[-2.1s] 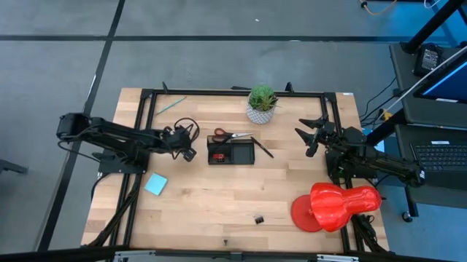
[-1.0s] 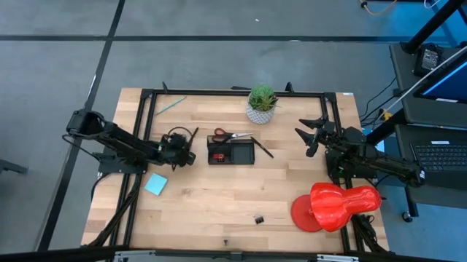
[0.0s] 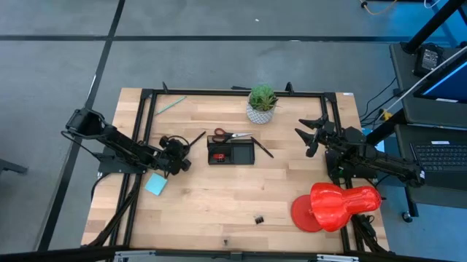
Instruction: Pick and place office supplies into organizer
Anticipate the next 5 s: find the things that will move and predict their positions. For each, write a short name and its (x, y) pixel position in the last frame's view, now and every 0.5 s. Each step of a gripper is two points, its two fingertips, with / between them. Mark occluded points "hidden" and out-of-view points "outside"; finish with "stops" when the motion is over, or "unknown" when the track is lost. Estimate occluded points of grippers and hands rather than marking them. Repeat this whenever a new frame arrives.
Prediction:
black pen: (195, 141) (196, 142) (197, 142) (198, 143) (200, 143) (204, 134) (213, 128) (217, 130) (217, 134) (216, 137) (217, 139)
robot's left gripper: (185, 148)/(187, 149) (189, 148)/(190, 149) (190, 149)/(191, 150) (191, 149)/(192, 150) (196, 148)/(196, 149) (195, 140)/(196, 141) (202, 130)/(202, 131) (205, 128)/(204, 129) (206, 130)/(205, 130) (208, 134)/(207, 134) (212, 139)/(211, 138)

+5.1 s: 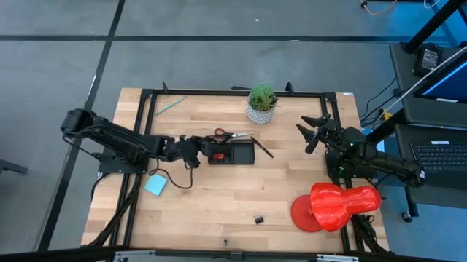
robot's left gripper: (212, 139)/(211, 139) (213, 139)/(211, 139) (212, 127)/(210, 129) (202, 117)/(204, 121) (197, 117)/(198, 121) (195, 122)/(197, 126) stops
robot's right gripper: (297, 125)/(301, 117) (297, 125)/(301, 117) (297, 125)/(301, 117) (294, 128)/(299, 120) (291, 129)/(296, 121) (281, 135)/(284, 125) (271, 145)/(274, 137) (265, 152)/(269, 143) (264, 155)/(268, 147) (267, 153)/(267, 151) (267, 152)/(267, 151)

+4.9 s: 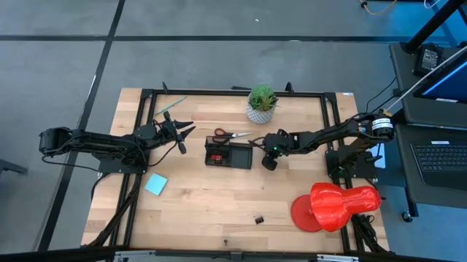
black pen: (261, 147) (263, 147) (257, 137) (244, 134) (230, 131) (228, 131) (227, 132) (227, 133) (225, 134) (223, 136) (222, 137)
robot's left gripper: (194, 123)/(196, 126) (194, 123)/(196, 126) (194, 122)/(196, 125) (200, 125)/(201, 132) (208, 126)/(209, 135) (225, 127)/(225, 136) (227, 127)/(228, 133) (227, 129)/(227, 130) (227, 132)/(227, 133) (221, 135)/(221, 137) (215, 135)/(216, 137)
robot's right gripper: (267, 152)/(267, 151) (266, 151)/(266, 150) (261, 141)/(261, 140) (243, 126)/(243, 125) (231, 131)/(231, 130) (229, 133)/(229, 132) (229, 134)/(230, 133) (229, 135)/(230, 133) (234, 145)/(235, 136) (242, 150)/(243, 142) (241, 146)/(242, 138)

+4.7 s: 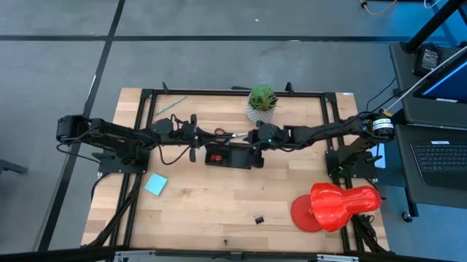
robot's left gripper: (217, 136)/(217, 138) (216, 136)/(216, 138) (219, 138)/(220, 140) (220, 138)/(220, 140) (220, 136)/(221, 141) (214, 126)/(215, 131) stops
robot's right gripper: (242, 149)/(243, 141) (241, 146)/(242, 138) (242, 147)/(244, 139) (242, 148)/(244, 139) (244, 147)/(246, 139) (251, 132)/(252, 123) (246, 129)/(247, 120) (237, 129)/(238, 121) (235, 132)/(235, 126) (233, 135)/(233, 128) (230, 137)/(230, 125)

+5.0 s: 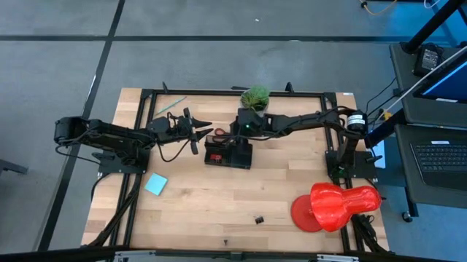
robot's right gripper: (230, 137)/(230, 125) (234, 132)/(231, 121) (233, 135)/(228, 124) (231, 136)/(225, 127) (231, 139)/(224, 130) (233, 143)/(228, 133) (234, 144)/(228, 135) (234, 143)/(230, 133) (237, 144)/(233, 134) (238, 144)/(236, 137) (239, 144)/(238, 138)

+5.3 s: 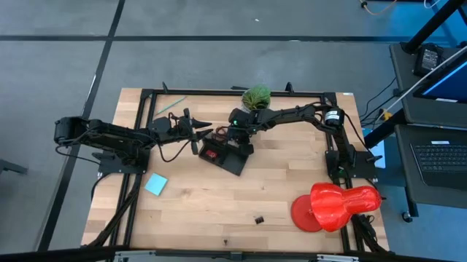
red-handled scissors: (230, 135) (229, 137) (227, 133) (225, 127) (221, 119) (216, 119) (212, 124) (212, 126) (213, 126) (215, 131) (215, 135)
robot's left gripper: (212, 124)/(214, 129) (212, 125)/(214, 130) (212, 125)/(214, 130) (207, 121)/(210, 126) (198, 122)/(201, 127) (197, 122)/(201, 127) (202, 123)/(204, 128) (203, 126)/(203, 127) (203, 126)/(203, 127) (205, 132)/(205, 133) (203, 134)/(203, 135)
robot's right gripper: (239, 143)/(238, 140) (238, 142)/(238, 140) (235, 137)/(235, 135) (232, 131)/(232, 129) (228, 121)/(228, 118) (223, 120)/(222, 117) (219, 125)/(219, 123) (219, 126)/(219, 124) (226, 133)/(225, 127) (244, 142)/(244, 134) (260, 151)/(260, 143)

